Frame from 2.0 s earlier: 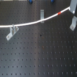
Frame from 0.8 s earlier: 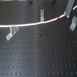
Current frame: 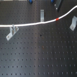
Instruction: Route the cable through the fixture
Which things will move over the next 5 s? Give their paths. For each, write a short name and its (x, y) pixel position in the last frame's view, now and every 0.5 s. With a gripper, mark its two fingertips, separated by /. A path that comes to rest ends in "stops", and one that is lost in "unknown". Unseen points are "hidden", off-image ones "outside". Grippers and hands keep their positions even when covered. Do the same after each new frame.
white cable with red band: (40, 23) (39, 23) (39, 23) (38, 22) (35, 22) (33, 21) (30, 17) (32, 17) (34, 20) (33, 21) (31, 19)

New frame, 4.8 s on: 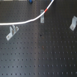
white cable with red band: (31, 20) (30, 17) (30, 14) (33, 19) (37, 19) (37, 18) (37, 17) (38, 18) (40, 22) (42, 26) (41, 25)

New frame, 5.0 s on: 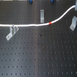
white cable with red band: (41, 25) (41, 24) (41, 24) (40, 24) (40, 25) (40, 25) (40, 25) (40, 26) (40, 26) (39, 26) (38, 25)
robot gripper: (76, 10)/(76, 7) (73, 13)/(72, 11) (71, 15)/(70, 13) (71, 16)/(71, 14) (71, 17)/(71, 15) (72, 18)/(71, 16) (72, 19)/(72, 17) (72, 19)/(72, 17) (72, 19)/(72, 17) (72, 20)/(71, 18) (71, 22)/(71, 20)

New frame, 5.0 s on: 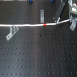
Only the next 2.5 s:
white cable with red band: (38, 25) (38, 25) (37, 26) (36, 26) (34, 26) (31, 26)
robot gripper: (71, 22)/(71, 20) (70, 22)/(70, 20) (69, 23)/(68, 21) (67, 26)/(66, 23) (65, 30)/(64, 28) (61, 32)/(60, 29)

